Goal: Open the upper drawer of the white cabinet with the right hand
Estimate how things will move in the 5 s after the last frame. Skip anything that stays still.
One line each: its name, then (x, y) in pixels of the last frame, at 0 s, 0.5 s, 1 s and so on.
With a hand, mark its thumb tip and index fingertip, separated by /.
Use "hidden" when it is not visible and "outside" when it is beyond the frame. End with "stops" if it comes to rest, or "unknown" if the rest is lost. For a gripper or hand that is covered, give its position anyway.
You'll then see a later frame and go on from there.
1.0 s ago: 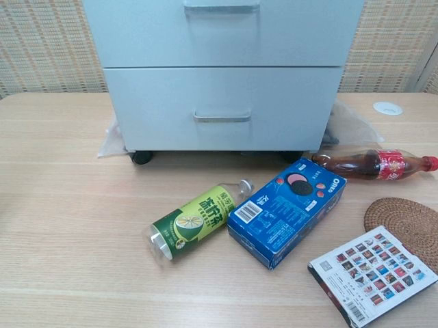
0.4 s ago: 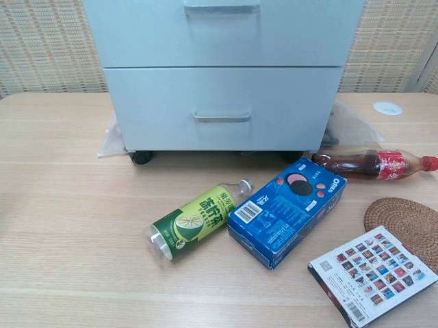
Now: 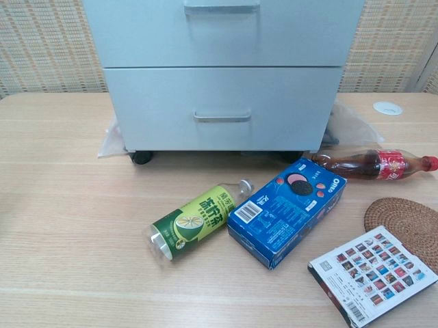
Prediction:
white upper drawer with metal handle: (223, 29) (223, 29) (223, 29) (223, 29) (223, 30) (223, 32) (223, 36) (223, 39) (223, 42) (223, 46) (223, 48)
black robot hand with gray fingertips: outside (372, 20)/(344, 0) (320, 5)/(284, 0) (285, 6)/(248, 0) (270, 18)/(237, 5) (268, 28)/(236, 10) (276, 36)/(240, 15) (284, 43)/(243, 20) (289, 50)/(242, 24) (293, 56)/(241, 28) (301, 60)/(240, 33)

